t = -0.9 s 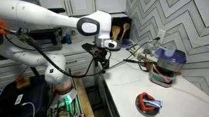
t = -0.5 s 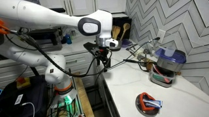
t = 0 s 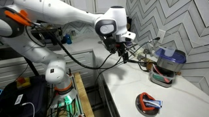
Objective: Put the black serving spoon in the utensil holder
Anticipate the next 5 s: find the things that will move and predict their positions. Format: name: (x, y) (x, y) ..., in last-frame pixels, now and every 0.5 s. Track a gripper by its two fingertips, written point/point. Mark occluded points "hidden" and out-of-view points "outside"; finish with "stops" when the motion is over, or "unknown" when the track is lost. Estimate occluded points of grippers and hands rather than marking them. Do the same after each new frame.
black serving spoon: (140, 63) (140, 63) (140, 63) (140, 63) (140, 62) (140, 61) (141, 57) (145, 48) (147, 38) (144, 25) (140, 12)
gripper: (125, 63)/(120, 57) (137, 59)/(135, 52) (140, 59)/(138, 52) (143, 61)/(143, 54) (145, 64)/(144, 58) (145, 63)/(145, 61) (145, 60)/(145, 59) (149, 48)/(148, 47) (153, 40)/(153, 40) (157, 20)/(156, 19) (144, 8)/(143, 8)

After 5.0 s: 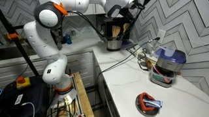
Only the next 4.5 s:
black serving spoon: (140, 12) (130, 11) (124, 16) (122, 17) (121, 19) (120, 22) (119, 25) (118, 29) (118, 33) (118, 36)
gripper: (144, 8)/(143, 8) (135, 3)/(134, 2) (128, 11)/(127, 10) (125, 10)/(124, 10) (126, 9)/(125, 9) (128, 15)/(127, 15) (126, 18)/(125, 18) (124, 24)/(123, 24) (121, 29)/(120, 29) (121, 32)/(120, 32)

